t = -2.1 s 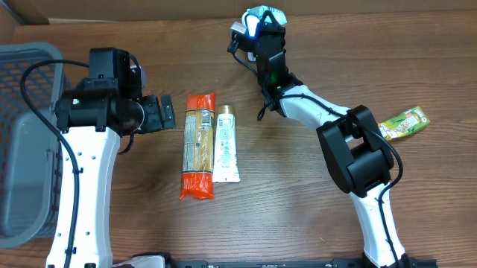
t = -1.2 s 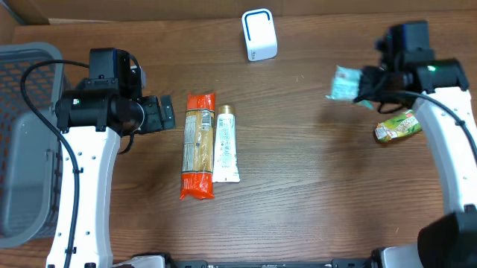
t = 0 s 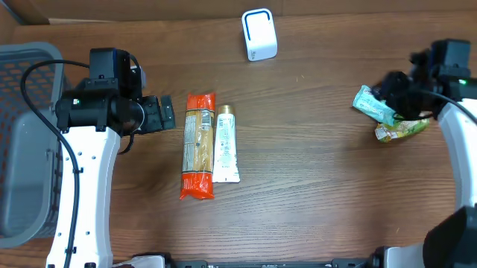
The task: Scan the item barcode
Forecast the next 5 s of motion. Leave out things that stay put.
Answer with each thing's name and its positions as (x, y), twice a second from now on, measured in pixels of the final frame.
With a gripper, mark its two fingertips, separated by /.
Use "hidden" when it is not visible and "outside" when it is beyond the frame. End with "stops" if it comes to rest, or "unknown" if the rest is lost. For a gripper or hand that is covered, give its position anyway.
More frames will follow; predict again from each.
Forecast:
white tube with gold cap: (226, 144) (226, 144) (225, 144) (224, 144) (242, 141) (261, 128) (279, 112) (278, 71) (270, 17) (275, 15) (277, 21)
robot's right gripper: (369, 90)/(384, 99) (248, 122)/(268, 121) (225, 147)/(242, 145) (226, 150)/(229, 150) (235, 149)/(235, 149) (267, 127)/(267, 127) (279, 124)/(279, 124) (285, 80)/(285, 80) (272, 12)/(272, 12) (280, 10)/(280, 9) (284, 18)/(284, 18)

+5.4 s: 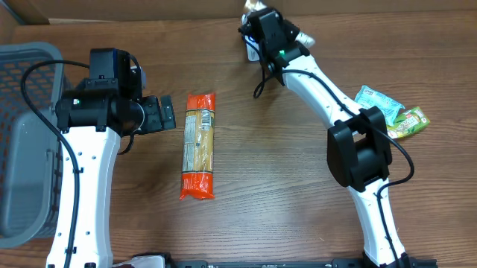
white tube with gold cap: (278, 25) (318, 39) (359, 60) (393, 106) (396, 114) stops
orange spaghetti packet: (198, 147) (198, 147) (198, 147) (198, 147) (198, 147) (198, 147) (198, 147) (198, 147) (195, 150) (200, 152) (235, 143)
robot's right gripper: (284, 33)/(284, 32) (294, 37)/(294, 37) (360, 64)/(361, 64) (397, 105)/(400, 108) (392, 103)/(401, 113) (299, 86)/(322, 91) (203, 140)/(222, 136) (197, 154)/(220, 151) (195, 142)/(211, 142) (200, 149)/(201, 149) (240, 135)/(240, 134)

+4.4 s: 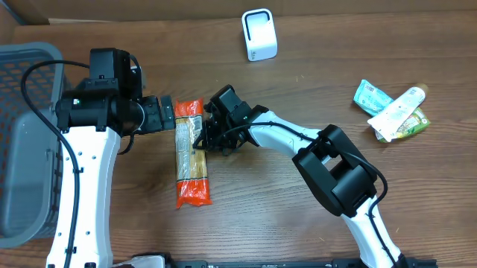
orange spaghetti packet: (192, 153) (232, 148) (247, 122) (262, 101) (290, 40) (292, 12) (288, 16) (291, 21) (306, 14) (322, 12) (329, 28)
robot's right gripper: (198, 149)/(199, 149) (233, 140)/(234, 140) (250, 126)/(251, 126) (259, 120)/(260, 119) (293, 25)/(294, 24) (288, 8)/(288, 8) (284, 17)/(284, 16) (289, 16)/(289, 16) (298, 16)/(298, 16) (288, 6)/(288, 6) (265, 6)/(265, 6)

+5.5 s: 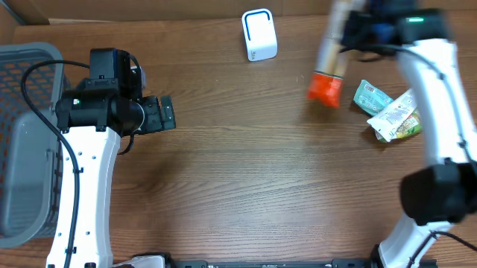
orange spaghetti packet: (335, 43) (366, 88) (378, 106) stops
robot's right gripper: (351, 36)/(351, 36) (383, 88)/(386, 90) (401, 68)/(417, 87) (354, 111)/(389, 118) (363, 148)/(404, 156) (363, 135)/(409, 125) (339, 158)/(380, 143) (334, 164)/(373, 149) stops

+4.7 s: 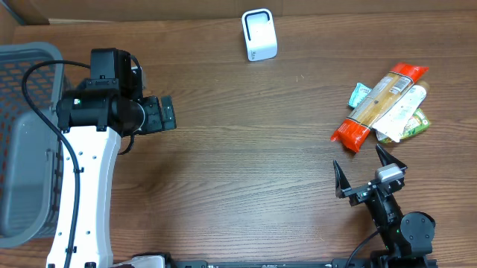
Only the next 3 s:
robot's left gripper: (128, 127)/(169, 117) (126, 137)/(170, 129) (137, 129)/(178, 129) (148, 156)/(187, 158) stops

